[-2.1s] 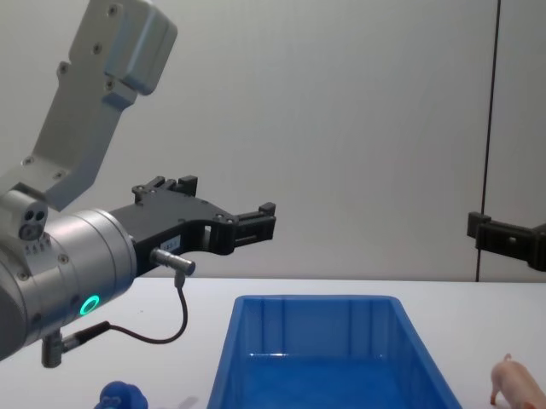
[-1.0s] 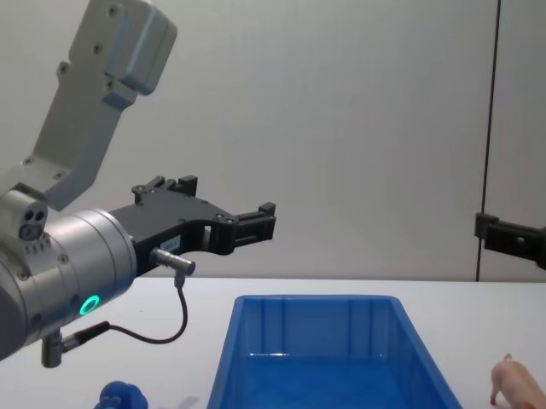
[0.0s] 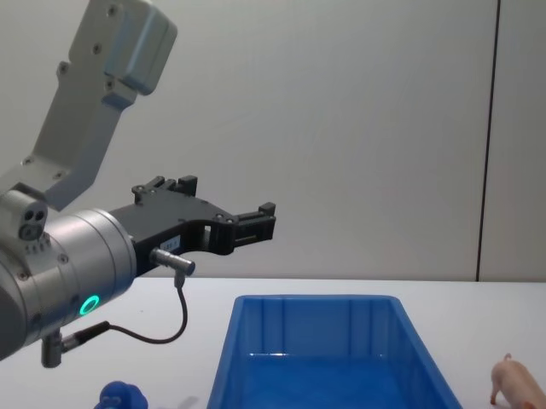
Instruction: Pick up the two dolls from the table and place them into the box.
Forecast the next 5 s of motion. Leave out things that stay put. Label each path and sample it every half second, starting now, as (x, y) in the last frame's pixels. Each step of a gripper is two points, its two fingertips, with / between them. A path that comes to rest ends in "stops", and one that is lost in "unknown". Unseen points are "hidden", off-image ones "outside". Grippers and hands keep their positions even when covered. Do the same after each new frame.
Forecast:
brown toy animal: hidden hidden hidden hidden hidden hidden (495, 259) (403, 253) (363, 316) (323, 379) (307, 404)
right gripper: outside outside outside outside outside outside (483, 261)/(505, 249) (398, 241)/(428, 228) (405, 258)/(451, 240) (412, 275)/(474, 252) (440, 314)/(504, 287)

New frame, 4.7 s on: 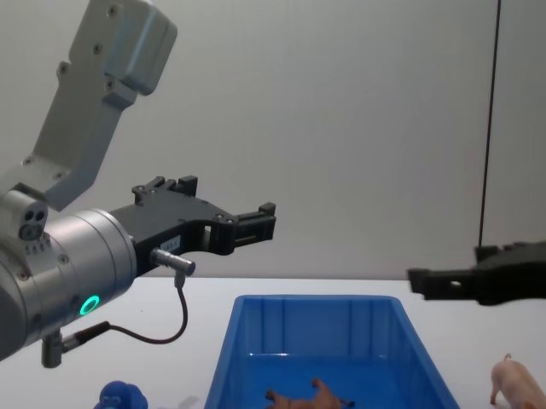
brown toy animal: (307, 404) (307, 404) (307, 404) (307, 404) (307, 404) (307, 404) (302, 403) (297, 403) stops
pink toy pig: (520, 388) (520, 388) (520, 388) (520, 388) (518, 387) (506, 344) (447, 365) (388, 385) (363, 393) stops
left gripper: (268, 217)/(189, 187) (268, 217)/(189, 187) (268, 217)/(189, 187) (268, 217)/(189, 187) (268, 217)/(189, 187) (268, 217)/(189, 187) (268, 217)/(189, 187) (268, 217)/(189, 187) (268, 217)/(189, 187) (268, 217)/(189, 187) (243, 252)/(165, 221)
right gripper: (415, 281)/(483, 256) (457, 335)/(518, 308) (491, 378)/(544, 349) outside (520, 407)/(544, 397) (499, 373)/(537, 358) (429, 333)/(471, 317) (359, 293)/(405, 276) (339, 280)/(405, 255) (388, 279)/(454, 250) (412, 282)/(476, 252)

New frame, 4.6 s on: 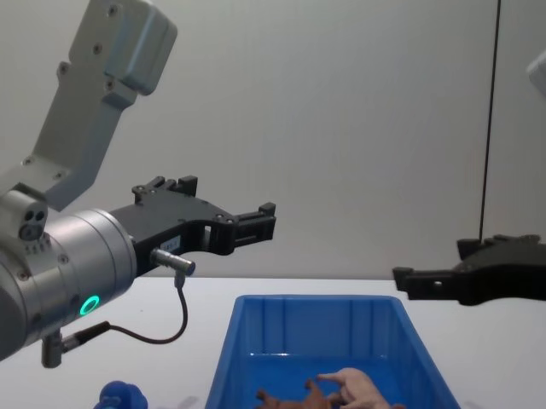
blue toy figure: (121, 403) (121, 403) (121, 403) (121, 403) (121, 403) (121, 403) (117, 401) (109, 398) (112, 378) (142, 300) (228, 231)
left gripper: (268, 217)/(189, 187) (237, 260)/(159, 230) (206, 303)/(128, 273) (177, 351)/(102, 320) (156, 405)/(89, 373) (139, 407)/(74, 390) (132, 407)/(74, 388) (126, 407)/(84, 393) (126, 395)/(90, 376) (156, 313)/(122, 297) (240, 241)/(209, 228)
right gripper: (400, 279)/(465, 250) (415, 283)/(479, 252) (431, 286)/(493, 255) (443, 289)/(504, 256) stops

